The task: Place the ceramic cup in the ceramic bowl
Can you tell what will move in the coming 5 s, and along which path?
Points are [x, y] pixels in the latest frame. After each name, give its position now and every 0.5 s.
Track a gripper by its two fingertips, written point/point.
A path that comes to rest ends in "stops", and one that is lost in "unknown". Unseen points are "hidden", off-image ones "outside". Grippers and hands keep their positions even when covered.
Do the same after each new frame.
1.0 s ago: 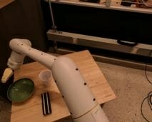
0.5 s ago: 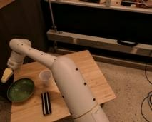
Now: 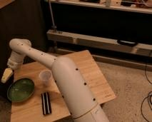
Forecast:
translucent white cup: [46, 78] [46, 78] [46, 78] [46, 78] [46, 78] [46, 78] [46, 78] [46, 78] [46, 78] [42, 78] [36, 77]
robot's right gripper: [16, 75]/[4, 84] [16, 75]/[4, 84] [16, 75]/[4, 84] [23, 73]/[9, 83] [39, 74]/[23, 83] [50, 70]/[33, 78] [56, 67]/[39, 73] [57, 70]/[41, 76] [56, 74]/[42, 79] [55, 76]/[44, 79] [41, 76]/[39, 76]

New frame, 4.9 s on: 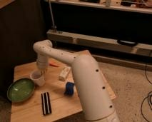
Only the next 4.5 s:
translucent white cup: [38, 78] [28, 73] [17, 69] [9, 68] [10, 73] [11, 79] [13, 84] [15, 89] [17, 91] [17, 91]
green ceramic bowl: [21, 90] [20, 91] [19, 91] [19, 91] [19, 91] [19, 91] [19, 91] [18, 92] [19, 91] [19, 91]
robot's right gripper: [43, 76]/[40, 77] [36, 71]/[35, 72] [21, 67]/[20, 67] [16, 65]/[15, 66] [17, 71]/[16, 71] [17, 76]/[16, 77] [19, 80]/[15, 83] [23, 85]/[14, 95] [25, 83]/[15, 95] [29, 76]/[18, 89]

